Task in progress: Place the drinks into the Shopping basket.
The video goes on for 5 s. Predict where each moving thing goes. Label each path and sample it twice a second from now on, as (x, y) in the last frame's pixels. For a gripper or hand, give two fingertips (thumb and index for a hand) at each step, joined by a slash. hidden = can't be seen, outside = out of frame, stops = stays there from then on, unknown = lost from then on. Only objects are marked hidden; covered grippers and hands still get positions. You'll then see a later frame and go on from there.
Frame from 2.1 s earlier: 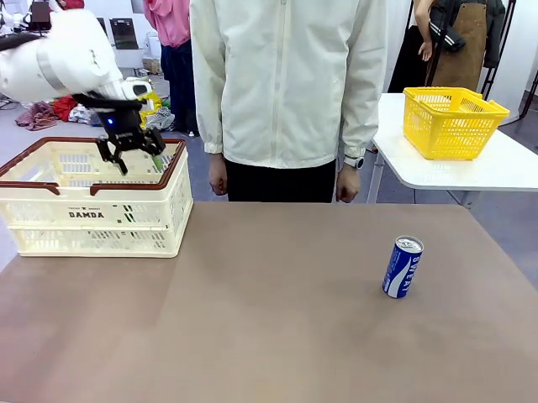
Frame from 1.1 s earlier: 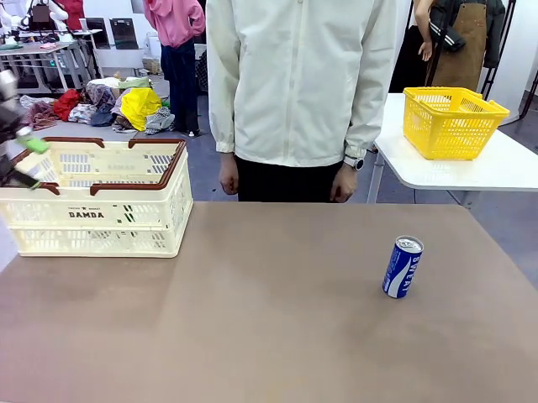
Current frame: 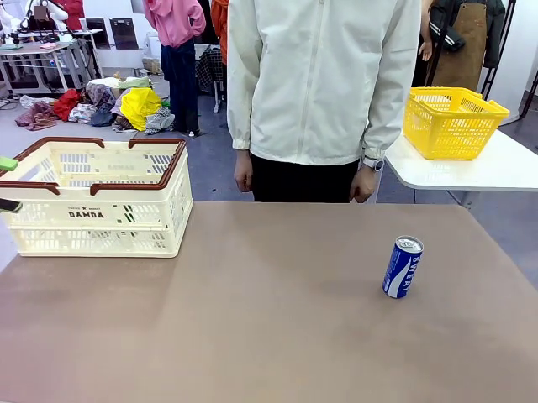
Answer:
hand on the left: (249, 186)/(245, 191) (248, 190)/(244, 194) (246, 190)/(243, 194) (240, 190)/(236, 194) (232, 192)/(228, 196) (231, 194)/(227, 198) (232, 195)/(228, 199) stops
hand on the right: (351, 198)/(357, 201) (345, 200)/(351, 202) (344, 200)/(350, 202) (341, 196)/(347, 198) (330, 194)/(336, 197) (329, 194)/(335, 198) (331, 196)/(337, 199) (333, 198)/(339, 200) stops
robot's right gripper: outside outside outside outside (446, 212)/(412, 200) (453, 210)/(417, 207) (444, 228)/(401, 228) (438, 239)/(393, 232) (435, 249)/(390, 243) (428, 270)/(384, 264) (424, 271)/(384, 265)

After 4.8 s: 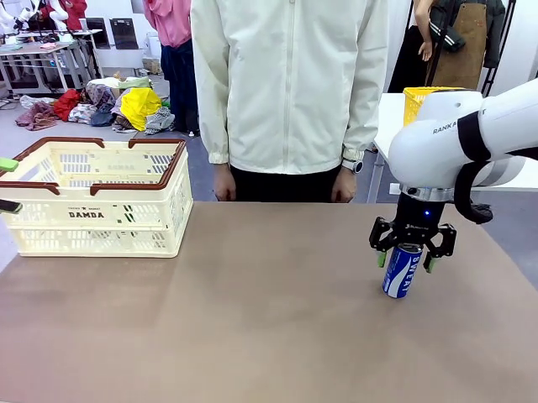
blue and white drink can: (403, 267) (403, 267) (403, 265) (414, 244) (436, 214) (440, 209) (374, 207) (232, 199) (208, 224) (194, 247) (193, 265)
robot's right gripper: (426, 271)/(383, 265) (418, 272)/(389, 268) (417, 271)/(390, 268) (421, 250)/(393, 248) (461, 208)/(432, 203) (460, 212)/(430, 207) (399, 194)/(372, 193) (249, 194)/(222, 200) (204, 233)/(177, 245) (206, 236)/(179, 248) (207, 268)/(182, 281)

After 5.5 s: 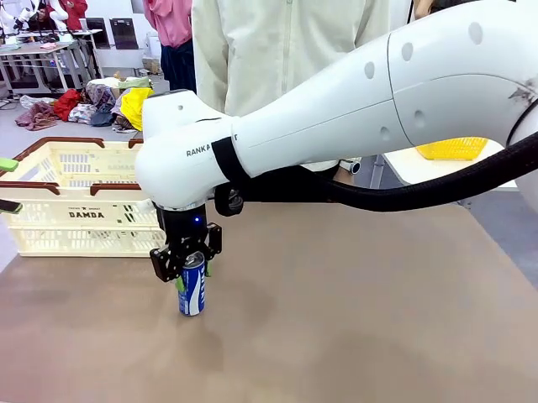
robot's right gripper: (204, 277)/(179, 290) (208, 268)/(172, 287) (223, 206)/(175, 210) (310, 154)/(276, 103) (364, 176)/(350, 113) (364, 176)/(350, 113) (364, 176)/(350, 113) (413, 210)/(411, 146) (467, 266)/(477, 210) (480, 288)/(490, 242) (480, 288)/(491, 241)

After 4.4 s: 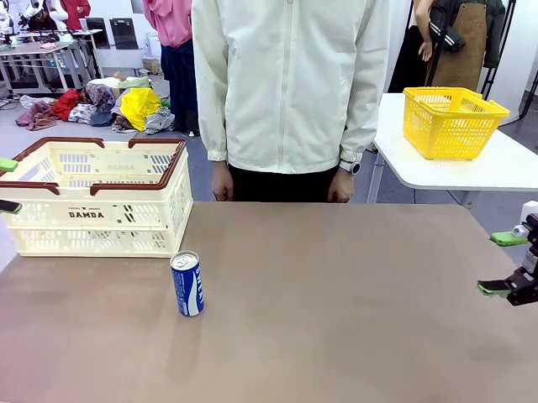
robot's left gripper: (12, 170)/(16, 207) (12, 170)/(16, 207) (35, 173)/(30, 208) (184, 185)/(135, 198) (205, 215)/(151, 215) (204, 208)/(151, 210) (196, 235)/(148, 234) (207, 268)/(163, 265) (210, 279)/(167, 277) (210, 282)/(167, 280) (205, 284)/(175, 283)

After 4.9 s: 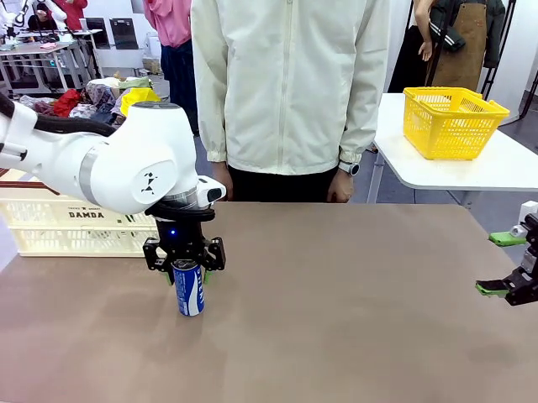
blue and white drink can: (187, 284) (186, 279) (182, 263) (164, 210) (144, 182) (124, 153) (114, 132) (118, 128) (123, 137) (129, 152) (135, 172)
robot's left gripper: (207, 283)/(172, 282) (204, 283)/(176, 282) (199, 269)/(171, 268) (188, 212)/(155, 209) (189, 213)/(156, 211) (179, 187)/(147, 187) (121, 121)/(94, 121) (132, 126)/(108, 128) (135, 129)/(111, 131) (145, 157)/(123, 158) (151, 183)/(130, 183)

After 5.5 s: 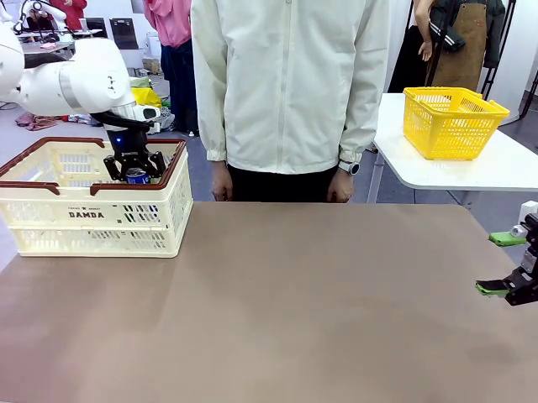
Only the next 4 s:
blue and white drink can: (141, 193) (144, 215) stops
hand on the right: (328, 200)/(334, 202) (327, 200)/(333, 202) (326, 199)/(332, 202) (324, 197)/(330, 200) (326, 194)/(332, 198) (327, 191)/(333, 194) (326, 188)/(332, 191) (323, 192)/(329, 195) (324, 194)/(330, 197)
robot's left gripper: (153, 192)/(133, 192) (156, 191)/(131, 191) (156, 172)/(125, 172) (133, 118)/(101, 122) (51, 105)/(43, 121) outside/(3, 165) outside/(17, 175) outside/(11, 174) outside/(11, 174)

